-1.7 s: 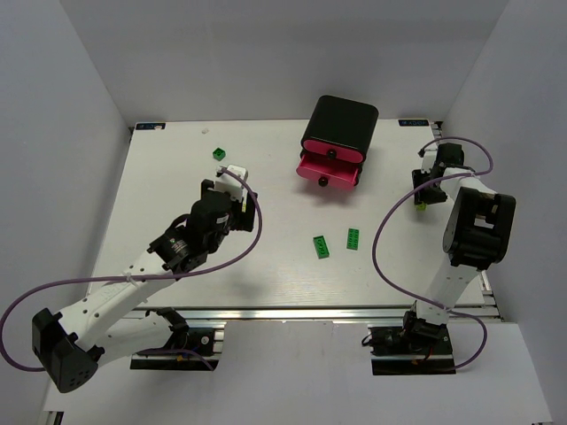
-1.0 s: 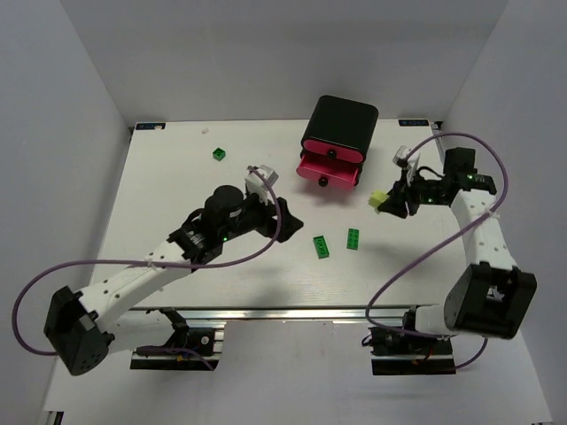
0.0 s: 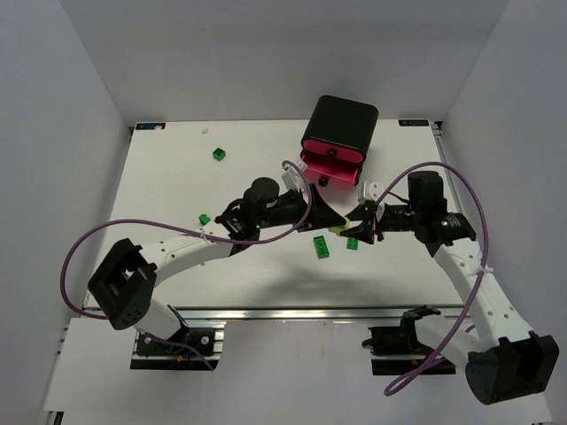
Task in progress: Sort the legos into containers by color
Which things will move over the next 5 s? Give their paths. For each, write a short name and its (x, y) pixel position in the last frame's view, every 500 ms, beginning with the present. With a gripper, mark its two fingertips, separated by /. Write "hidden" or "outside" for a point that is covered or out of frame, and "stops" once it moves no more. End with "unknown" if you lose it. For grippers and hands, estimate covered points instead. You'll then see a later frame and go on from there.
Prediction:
lime lego brick: (344, 226) (344, 221) (347, 226) (344, 190) (334, 163) (334, 163) (332, 165) (333, 165) hidden (333, 165) (333, 165)
small lime lego piece: (336, 228) (338, 221) (319, 196) (281, 191) (263, 202) (266, 203) (283, 199) hidden hidden hidden hidden
robot's left gripper: (332, 223)/(344, 221) (335, 223)/(341, 221) (315, 202)/(323, 202) (275, 197)/(285, 196) (258, 206)/(268, 206) (260, 208)/(270, 208) (290, 194)/(300, 193) (322, 170)/(333, 170) (319, 164)/(330, 164) (306, 162)/(326, 161) (309, 164)/(309, 164)
robot's right gripper: (339, 231)/(340, 220) (338, 228)/(340, 216) (343, 232)/(346, 221) (340, 193)/(348, 187) (333, 163)/(342, 161) (331, 162)/(344, 161) (345, 158)/(345, 158) (364, 183)/(364, 183) (363, 187)/(363, 187) (359, 192)/(362, 190) (355, 200)/(358, 196)

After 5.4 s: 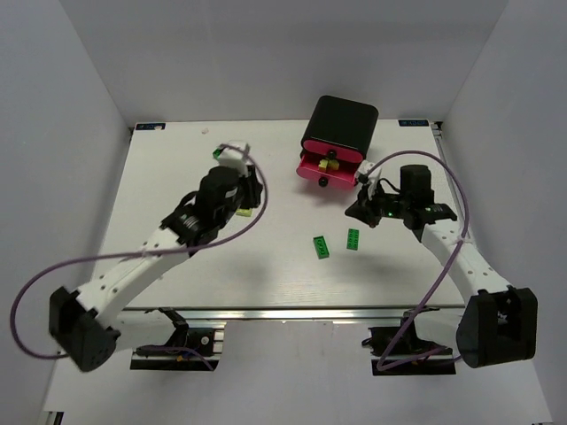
flat lime lego piece: (245, 211) (245, 211) (245, 211) (246, 211) (251, 203) (267, 185) (296, 157) (309, 162) (318, 161) (320, 167) (320, 167)
robot's left gripper: (250, 185)/(262, 186) (227, 214)/(255, 221) (239, 211)/(259, 203) (244, 216)/(258, 200) (237, 215)/(245, 205) (246, 204)/(254, 197) (293, 153)/(300, 148) (306, 162)/(313, 155) (310, 162)/(321, 150) (312, 151)/(312, 151) (232, 193)/(256, 196)
robot's right gripper: (344, 212)/(344, 212) (323, 207)/(329, 196) (341, 197)/(351, 185) (346, 196)/(355, 184) (351, 195)/(360, 184) (354, 194)/(363, 184) (357, 194)/(366, 185) (357, 194)/(366, 185) (360, 193)/(369, 184) (358, 199)/(358, 199) (338, 201)/(338, 201)

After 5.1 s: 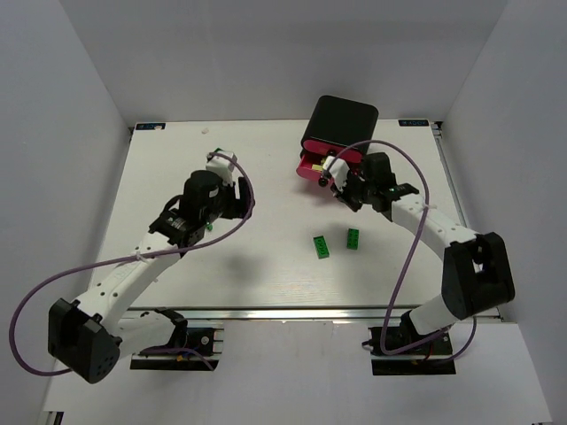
pink drawer with black knob: hidden hidden hidden (330, 172) (330, 172) (330, 172) (330, 172) (329, 172) (329, 174) (328, 177) (325, 184)
robot's left gripper: (230, 197)/(254, 201) (215, 201)/(241, 206) (213, 201)/(240, 206) (221, 204)/(244, 210) (286, 199)/(294, 199) (312, 187)/(324, 182) (316, 183)/(326, 179) (321, 180)/(329, 176) (325, 179)/(330, 177) (322, 187)/(327, 184) (316, 197)/(326, 192)
robot's right gripper: (338, 198)/(338, 198) (340, 182)/(340, 182) (340, 168)/(340, 167) (331, 179)/(333, 176) (361, 178)/(361, 178) (373, 186)/(377, 184) (376, 189)/(380, 187) (377, 188)/(380, 186) (377, 188)/(381, 185) (377, 189)/(380, 187) (374, 192)/(381, 188)

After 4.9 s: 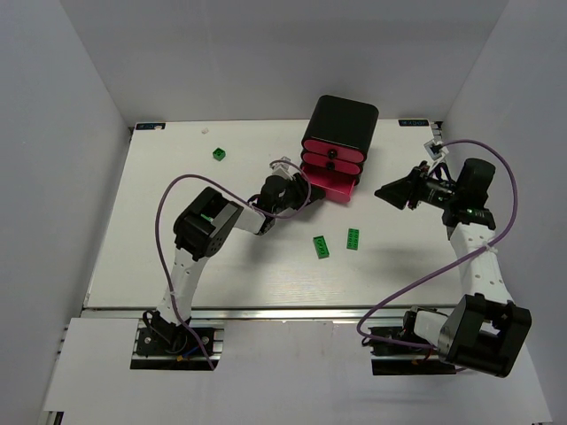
long green lego brick: (353, 239) (353, 239) (353, 239) (353, 239) (355, 238) (347, 207) (337, 182) stops
robot's left gripper: (318, 195)/(324, 192) (307, 195)/(320, 190) (235, 191)/(257, 189) (178, 215)/(207, 208) (174, 217)/(203, 209) (175, 218)/(204, 210) (177, 219)/(206, 211) (185, 220)/(211, 214) (198, 228)/(222, 221) (199, 226)/(219, 216) (202, 223)/(213, 217)
robot's right gripper: (375, 190)/(381, 187) (362, 202)/(371, 196) (348, 233)/(365, 226) (345, 241)/(366, 237) (352, 237)/(360, 236) (340, 210)/(347, 205) (328, 183)/(332, 175) (329, 184)/(335, 171) (331, 191)/(343, 178) (339, 200)/(347, 191) (345, 200)/(352, 191)

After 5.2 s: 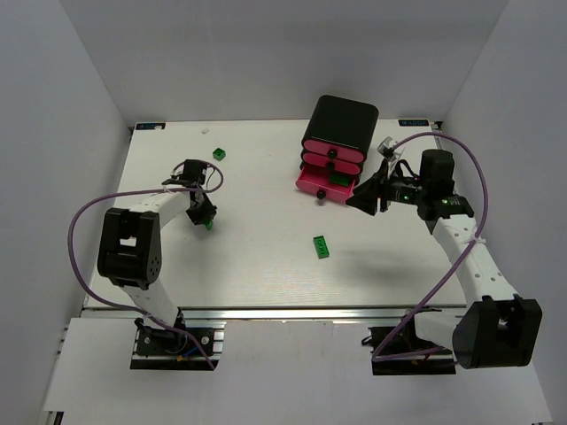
sloped green lego brick: (207, 222) (243, 197) (301, 176) (313, 174) (325, 177) (326, 177) (326, 177) (326, 177) (326, 177) hidden hidden
robot's left gripper: (205, 221)/(210, 218) (243, 195)/(248, 192) (300, 173)/(304, 169) (309, 170)/(312, 165) (310, 172)/(317, 162) (239, 174)/(256, 169) (200, 205)/(225, 203) (193, 202)/(219, 200) stops
robot's right gripper: (346, 200)/(352, 191) (350, 197)/(355, 191) (354, 195)/(359, 189) (360, 194)/(365, 189) (356, 198)/(364, 191) (321, 235)/(331, 226) (313, 253)/(330, 239) (316, 245)/(326, 238) (318, 235)/(324, 228) (313, 182)/(318, 174) (312, 173)/(317, 164)

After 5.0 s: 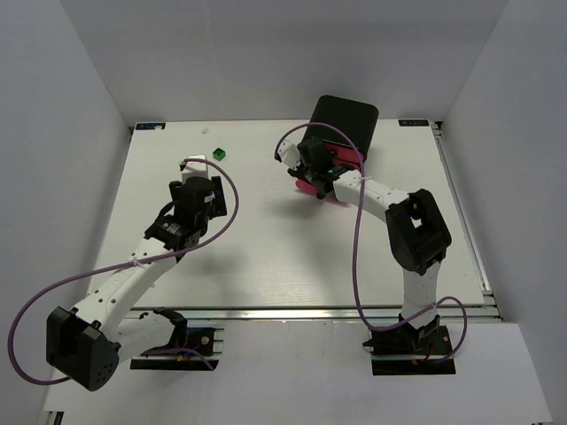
small square green lego: (219, 154) (219, 154) hidden hidden hidden hidden hidden (269, 173) (306, 174) (317, 177) (320, 179)
robot's left gripper: (191, 201)/(217, 198) (202, 200)/(211, 199) (218, 193)/(231, 190) (218, 171)/(234, 161) (217, 161)/(230, 148) (215, 160)/(223, 151) (216, 160)/(223, 154) (260, 177)/(268, 172) (304, 179)/(311, 175) (311, 174)/(320, 168) (303, 173)/(303, 173)
robot's right gripper: (312, 173)/(317, 164) (313, 170)/(313, 169) (319, 205)/(327, 189) (329, 213)/(332, 202) (330, 214)/(333, 202) (331, 213)/(333, 202) (331, 212)/(334, 202) (343, 194)/(343, 194) (362, 184)/(362, 184) (364, 185)/(364, 185) (351, 202)/(351, 202)

